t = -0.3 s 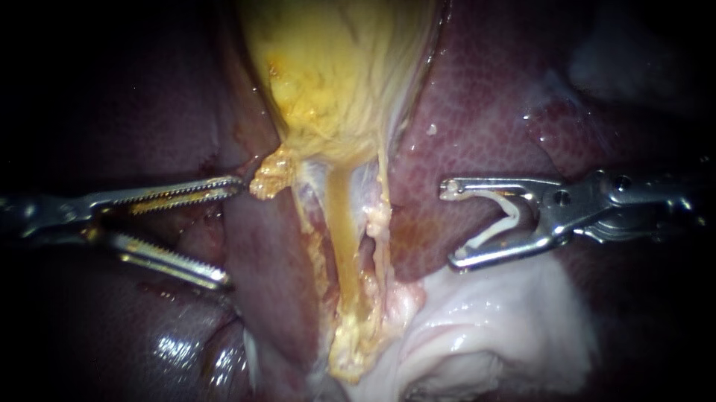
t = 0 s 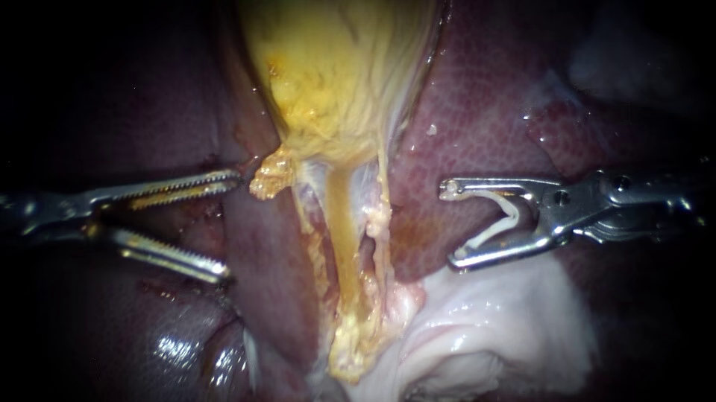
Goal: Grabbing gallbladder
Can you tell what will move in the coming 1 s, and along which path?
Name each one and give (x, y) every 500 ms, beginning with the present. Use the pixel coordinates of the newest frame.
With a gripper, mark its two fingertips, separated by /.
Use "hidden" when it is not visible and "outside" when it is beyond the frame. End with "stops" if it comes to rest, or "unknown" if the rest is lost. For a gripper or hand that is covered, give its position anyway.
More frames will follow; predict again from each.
left gripper: (238, 176)/(228, 274) (275, 142)/(280, 211) (289, 163)/(290, 174)

